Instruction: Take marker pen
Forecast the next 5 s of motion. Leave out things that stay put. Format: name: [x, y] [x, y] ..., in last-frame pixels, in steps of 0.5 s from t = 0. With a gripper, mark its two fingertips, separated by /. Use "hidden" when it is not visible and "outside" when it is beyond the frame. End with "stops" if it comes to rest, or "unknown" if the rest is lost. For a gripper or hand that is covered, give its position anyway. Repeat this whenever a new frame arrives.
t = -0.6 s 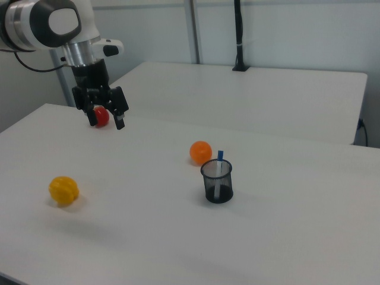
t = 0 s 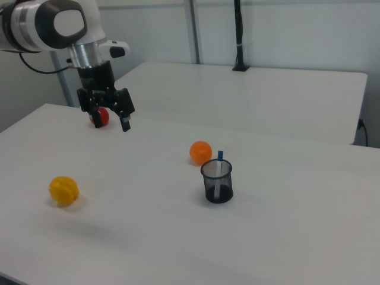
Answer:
blue and white marker pen: [218, 175] [218, 175] [218, 175] [219, 174] [220, 170] [187, 162] [154, 154] [127, 167] [109, 184] [117, 197] [118, 197]
gripper: [126, 129]/[101, 126] [189, 133]/[163, 129] [226, 148]/[203, 145] [227, 152]/[217, 151] [226, 148]/[222, 147] [225, 106]/[220, 105] [175, 124]/[172, 123] [127, 146]/[124, 145] [124, 165]/[120, 165] [129, 163]/[116, 161] [132, 147]/[110, 143]

